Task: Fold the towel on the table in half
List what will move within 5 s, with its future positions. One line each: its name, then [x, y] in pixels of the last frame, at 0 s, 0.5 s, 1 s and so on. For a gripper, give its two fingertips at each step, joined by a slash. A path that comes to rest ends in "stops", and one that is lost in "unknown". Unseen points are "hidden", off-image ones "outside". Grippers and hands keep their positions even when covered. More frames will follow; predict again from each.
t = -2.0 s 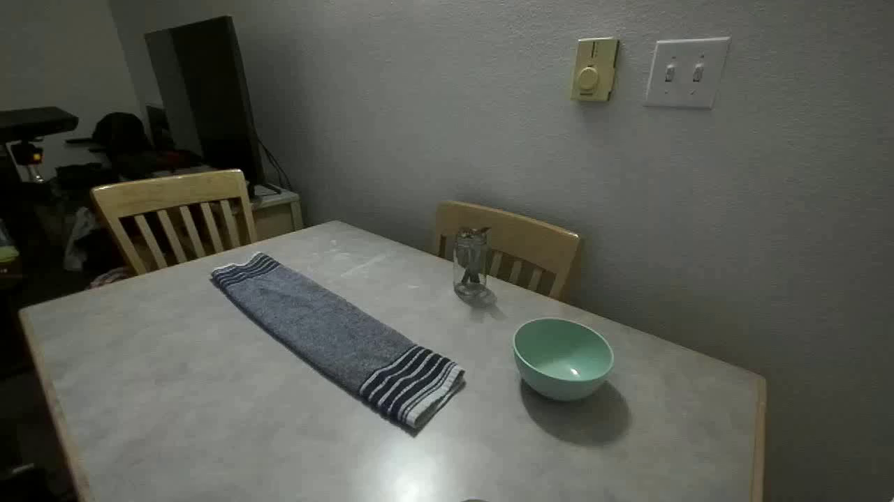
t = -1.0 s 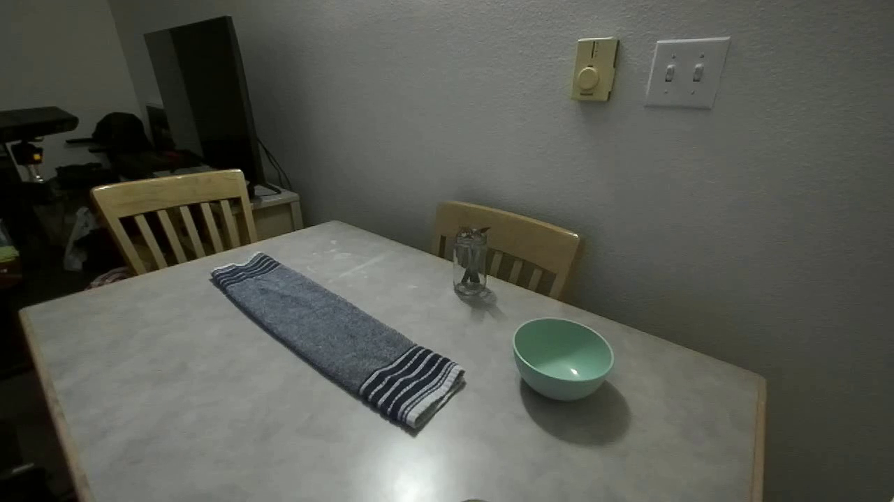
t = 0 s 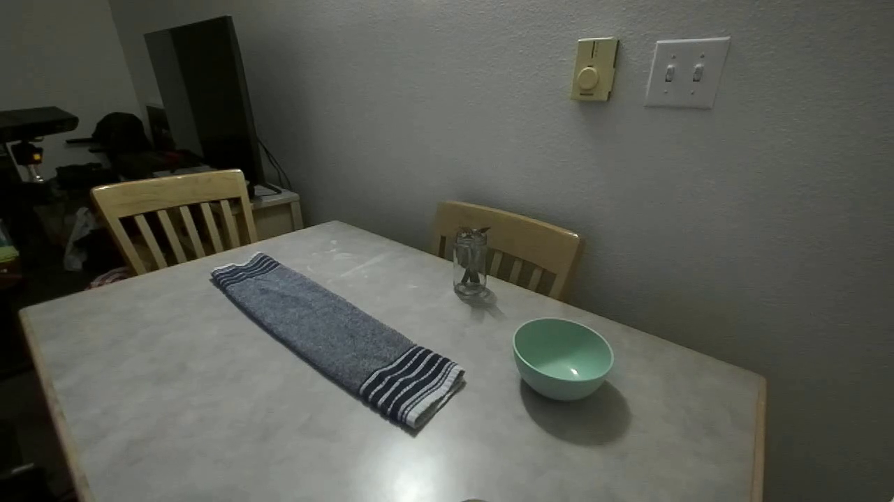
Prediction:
gripper: outside outside outside outside [37, 159]/outside [116, 251]/[44, 247] [120, 262]/[48, 256] [179, 355]/[109, 334] [204, 384]/[131, 360] [250, 412]/[181, 387] [263, 438]/[192, 410]

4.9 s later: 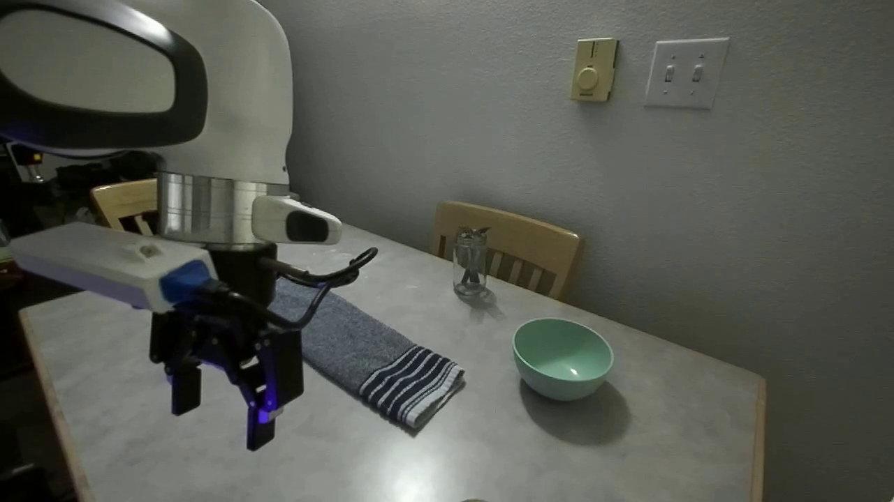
gripper: [263, 438]/[192, 410] [264, 438]/[193, 409] [264, 437]/[193, 409] [271, 441]/[198, 412] [321, 476]/[233, 452] [345, 459]/[262, 434] [388, 415]/[326, 383] [419, 407]/[358, 378] [407, 398]/[356, 366] [421, 397]/[375, 368] [436, 422]/[391, 391]

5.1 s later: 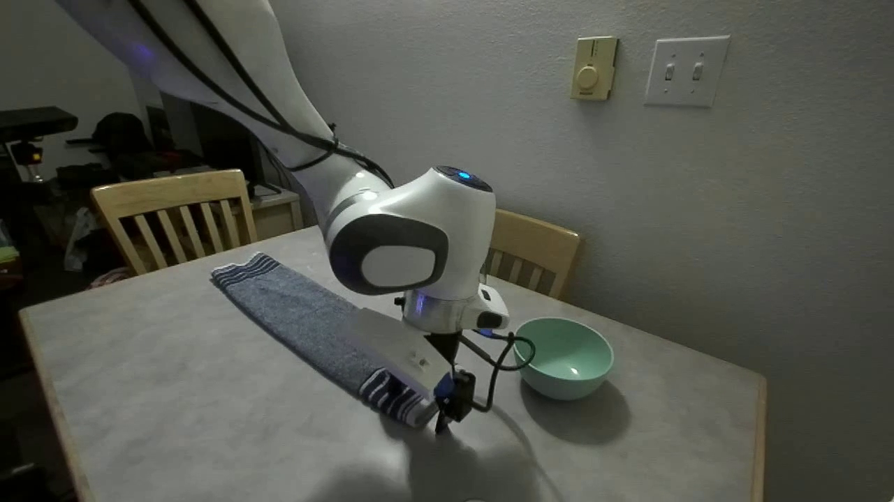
blue striped towel: [335, 337] [335, 337] [335, 337] [334, 338] [337, 340] [329, 336] [321, 331] [314, 325] [309, 316] [303, 309] [299, 304]
gripper: [441, 427]/[396, 394] [456, 424]/[411, 390] [446, 401]/[403, 372] [440, 395]/[419, 381] [430, 395]/[425, 391] [422, 374]/[418, 370] [386, 326]/[381, 323] [342, 296]/[338, 295] [324, 270]/[319, 269] [313, 264]/[309, 262] [312, 265]/[308, 264]

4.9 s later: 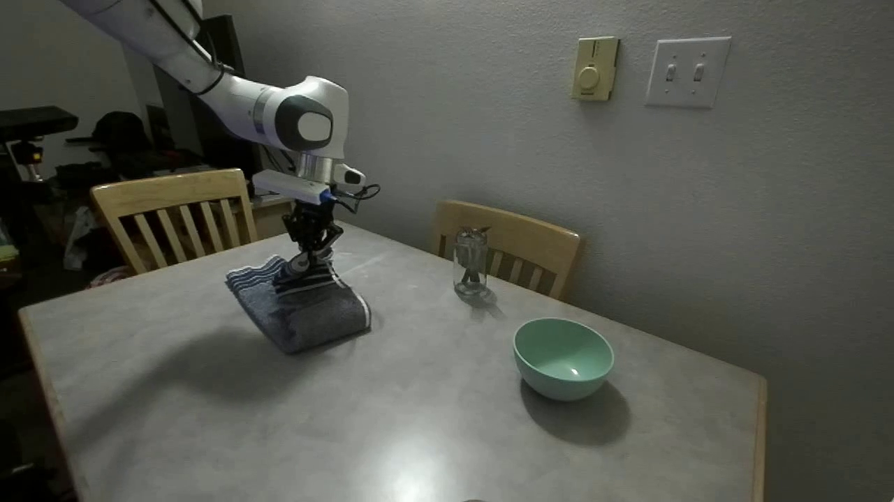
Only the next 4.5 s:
blue striped towel: [299, 304] [297, 301] [293, 300] [289, 298] [288, 297] stops
gripper: [312, 264]/[308, 263] [303, 258]/[299, 257] [280, 252]/[276, 251] [274, 254]/[270, 253] [274, 253]/[270, 252] [291, 255]/[284, 252] [278, 252]/[275, 250] [253, 258]/[242, 250] [245, 260]/[229, 249] [294, 261]/[257, 241]

